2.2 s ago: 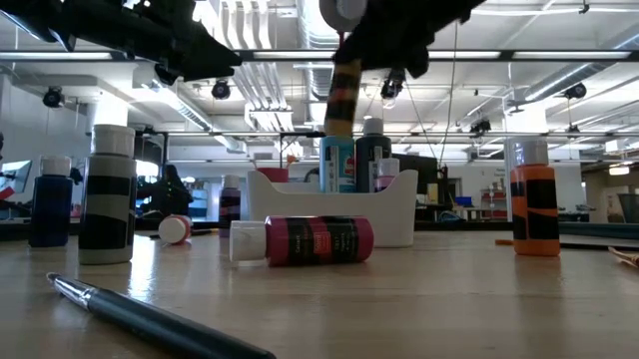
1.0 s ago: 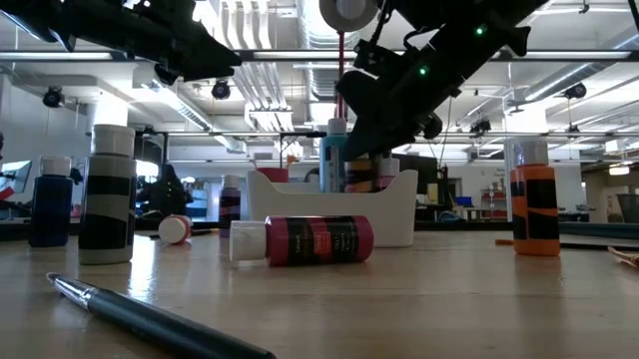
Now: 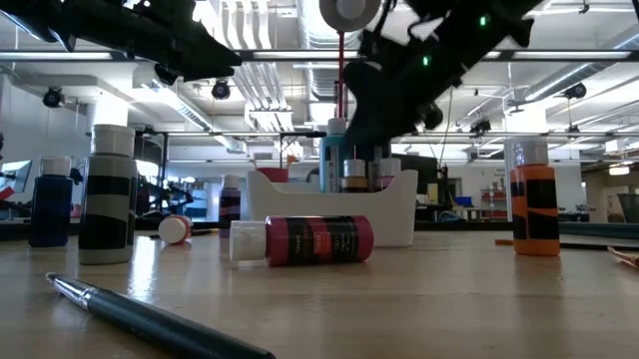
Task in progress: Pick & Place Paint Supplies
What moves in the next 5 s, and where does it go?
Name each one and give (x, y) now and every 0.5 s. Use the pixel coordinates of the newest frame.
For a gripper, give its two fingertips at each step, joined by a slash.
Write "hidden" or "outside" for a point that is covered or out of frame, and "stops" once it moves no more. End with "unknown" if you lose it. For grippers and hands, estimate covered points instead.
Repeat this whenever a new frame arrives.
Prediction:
short black paintbrush: (185, 233) (185, 233) (185, 233) (185, 233) (185, 233) (185, 233) (185, 233) (186, 233) (190, 200) (201, 147) (242, 92)
robot's left gripper: (231, 70)/(239, 61) (231, 70)/(239, 61) (229, 78)/(237, 68) (211, 120)/(224, 116) (214, 175)/(228, 172) (215, 206)/(229, 205) (217, 223)/(231, 222) (221, 229)/(227, 229) (220, 226)/(220, 226) (227, 135)/(227, 135) (254, 40)/(254, 40)
robot's right gripper: (346, 145)/(358, 146) (388, 53)/(391, 58) (459, 41)/(459, 42) (461, 70)/(463, 70) (457, 83)/(460, 80) (458, 89)/(462, 86) stops

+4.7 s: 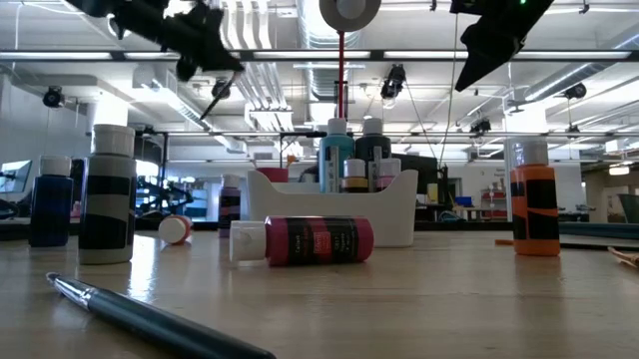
short black paintbrush: (221, 93) (261, 92) (280, 114) (277, 139) (276, 158) (276, 175) (276, 186) stops
robot's left gripper: (242, 66)/(242, 66) (270, 50)/(270, 50) (287, 74)/(287, 74) (285, 103)/(285, 103) (278, 119)/(278, 119) (282, 138)/(282, 138) (281, 142)/(282, 142) (275, 108)/(279, 108) (256, 53)/(258, 52) (236, 65)/(236, 61) (227, 106)/(228, 102)
robot's right gripper: (458, 89)/(461, 87) (459, 89)/(461, 87) (461, 95)/(464, 91) (461, 95)/(464, 91) (461, 94)/(463, 92) (461, 94)/(463, 92) (460, 95)/(463, 92) (460, 95)/(464, 91) (460, 95)/(463, 92) (472, 106)/(472, 106) (510, 148)/(510, 150)

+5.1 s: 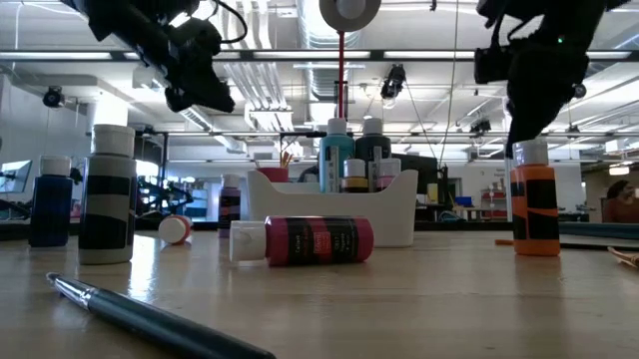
long black paintbrush: (571, 245) (571, 245) (571, 245) (571, 245) (569, 239) (565, 228) (531, 155) (452, 46) (418, 7) (412, 7) (405, 8)
robot's left gripper: (230, 108)/(231, 103) (251, 84)/(253, 79) (254, 79)/(255, 74) (253, 80)/(255, 75) (253, 80)/(255, 75) (253, 80)/(255, 75) (253, 80)/(255, 75) (264, 77)/(265, 73) (313, 62)/(315, 51) (364, 27)/(363, 12) outside
robot's right gripper: (509, 155)/(509, 157) (502, 196)/(502, 196) (503, 226)/(502, 224) (511, 248)/(508, 245) (509, 243)/(508, 242) (503, 227)/(503, 227) (472, 132)/(472, 132) outside outside outside outside

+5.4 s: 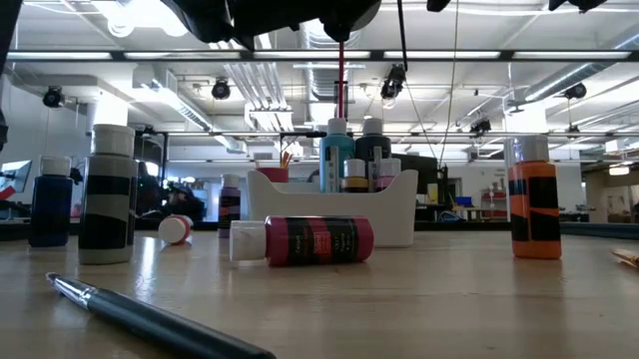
long black paintbrush: (400, 8) (400, 12) (399, 16) (390, 14) (387, 13) (381, 20) (347, 35) (303, 52) (288, 68) (289, 83) (283, 111)
robot's left gripper: outside outside outside outside outside outside (360, 2)/(360, 1) (304, 28)/(304, 27) (290, 44)/(291, 44) (288, 54)/(289, 54) (278, 95)/(279, 95)
robot's right gripper: outside outside outside outside outside outside (433, 38)/(437, 48) (448, 85)/(458, 89) (446, 83)/(454, 85) (442, 81)/(448, 83) (444, 84)/(447, 85)

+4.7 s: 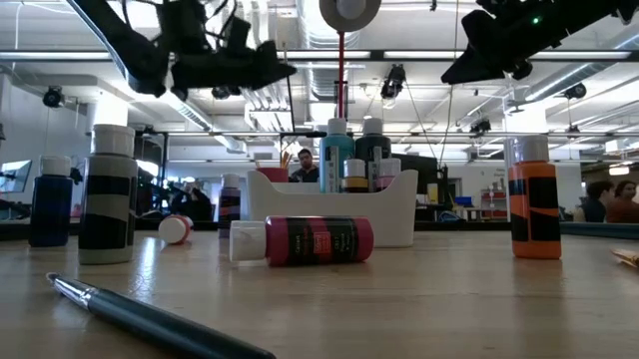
long black paintbrush: (290, 89) (280, 122) (275, 151) (269, 170) (268, 177) (265, 182) (263, 189) stops
robot's left gripper: (290, 70)/(291, 70) (276, 108)/(277, 108) (279, 132)/(279, 132) (274, 149)/(275, 149) (273, 157)/(273, 157) (272, 161)/(273, 161) (269, 161)/(275, 161) (274, 120)/(280, 118) (234, 107)/(235, 101) (218, 74)/(214, 64) (194, 90)/(184, 81)

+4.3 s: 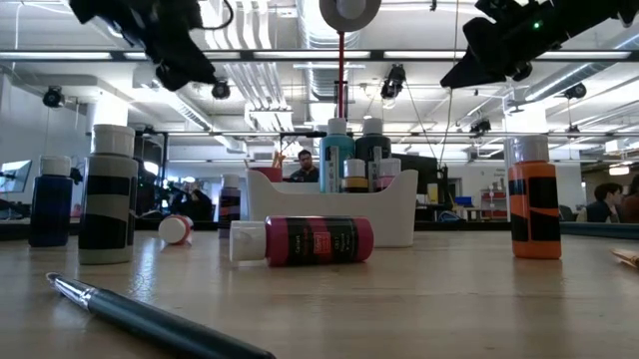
robot's left gripper: (214, 80)/(212, 70) (215, 80)/(208, 71) (145, 108)/(129, 100) (73, 138)/(51, 131) outside (13, 214)/outside outside (27, 179)/(4, 178) outside outside/(6, 169) outside/(15, 194)
robot's right gripper: (442, 85)/(450, 86) (438, 69)/(447, 72) (439, 70)/(446, 73) (439, 70)/(446, 73) (437, 68)/(447, 73) (438, 68)/(447, 73) (438, 69)/(447, 73) (437, 69)/(447, 74) (438, 70)/(447, 74) (435, 62)/(445, 63) (433, 53)/(441, 54)

